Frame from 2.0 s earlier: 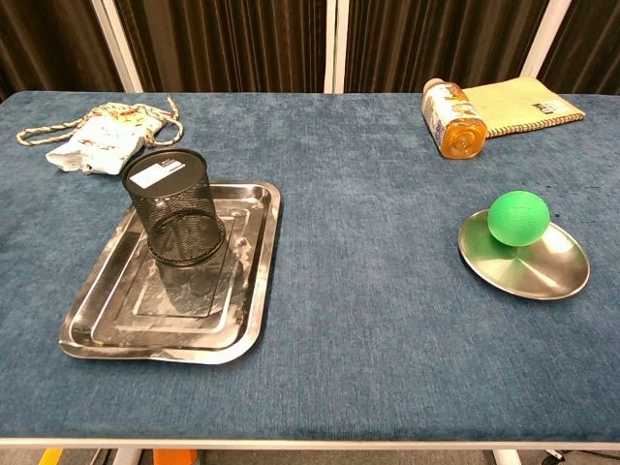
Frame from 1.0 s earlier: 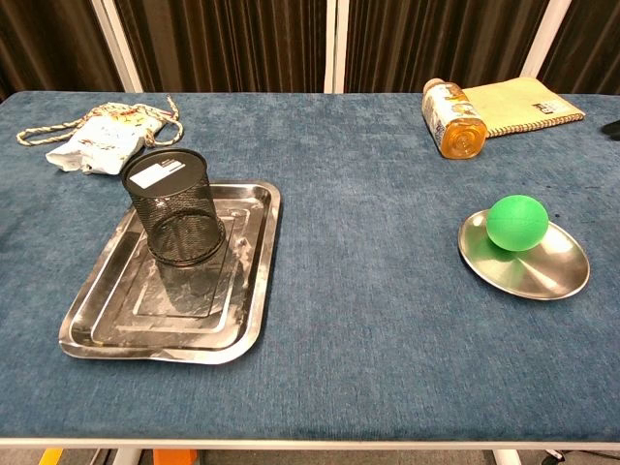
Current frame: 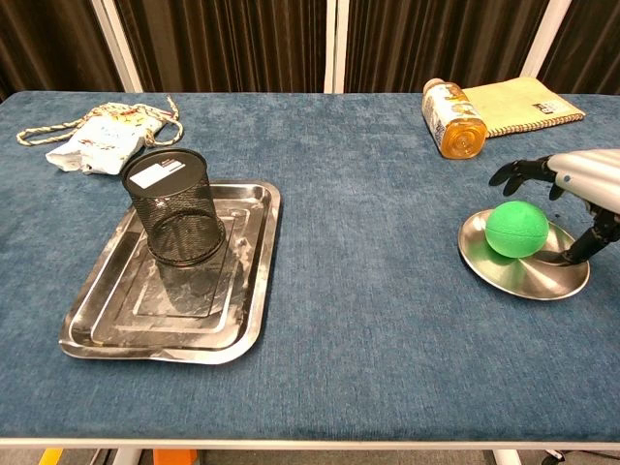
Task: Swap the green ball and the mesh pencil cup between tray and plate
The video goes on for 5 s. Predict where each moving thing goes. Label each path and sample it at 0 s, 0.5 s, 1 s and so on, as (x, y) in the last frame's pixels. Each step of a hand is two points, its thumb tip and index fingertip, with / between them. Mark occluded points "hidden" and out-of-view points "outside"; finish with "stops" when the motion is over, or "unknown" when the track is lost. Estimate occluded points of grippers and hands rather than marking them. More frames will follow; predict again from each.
green ball: (516, 229) (516, 232) (470, 206) (396, 213) (371, 249) (364, 257) stops
left robot hand: outside outside outside outside outside outside outside (31, 195)/(64, 72) (105, 193)/(144, 82) (147, 213)/(198, 108) (161, 218)/(214, 138)
right robot hand: (536, 256)/(490, 183) (524, 261)/(487, 207) (478, 238)/(440, 187) (409, 246)/(364, 196) (389, 282)/(338, 229) (387, 291)/(328, 228) (432, 252)/(368, 163) outside outside outside outside

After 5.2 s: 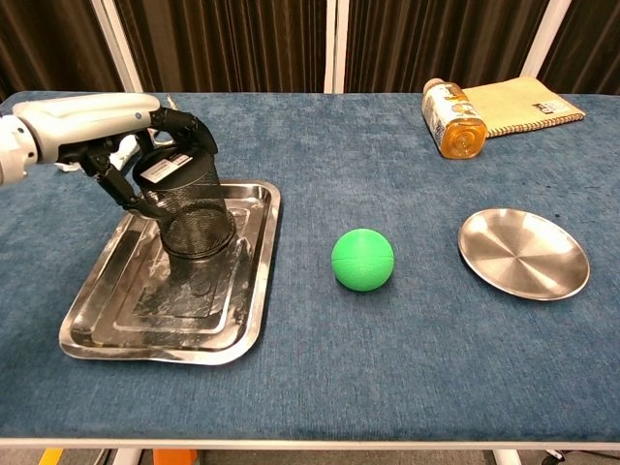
black mesh pencil cup: (186, 200) (254, 119) (345, 135) (359, 169) (375, 170) stops
left robot hand: (166, 215)/(215, 151) (241, 133)/(285, 72) (336, 144)/(375, 89) (349, 177)/(387, 122) (349, 169)/(393, 98) (277, 139)/(320, 60) (281, 205)/(328, 132) (322, 276)/(387, 201) (356, 295)/(427, 231) (357, 304)/(419, 254) (360, 304)/(406, 269)

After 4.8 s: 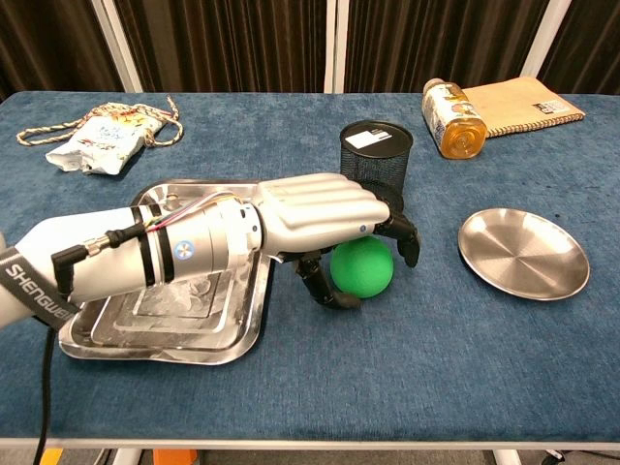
green ball: (361, 266) (360, 270) (277, 223) (213, 233) (204, 231) (177, 242) (180, 244) (196, 237) (196, 239) (172, 241) (169, 220)
black mesh pencil cup: (373, 171) (373, 171) (373, 171) (373, 171) (373, 171) (373, 171) (373, 171) (373, 172) (402, 153) (525, 189) (546, 213)
left robot hand: (359, 303)/(412, 264) (360, 305)/(398, 276) (279, 257)/(312, 221) (214, 259)/(258, 200) (150, 225)/(191, 147) outside outside outside outside outside outside
right robot hand: outside outside outside outside outside (523, 176)/(474, 72) (430, 180)/(381, 93) (388, 189)/(343, 118) (415, 175)/(371, 103) (542, 216)/(493, 136) (562, 240)/(511, 151)

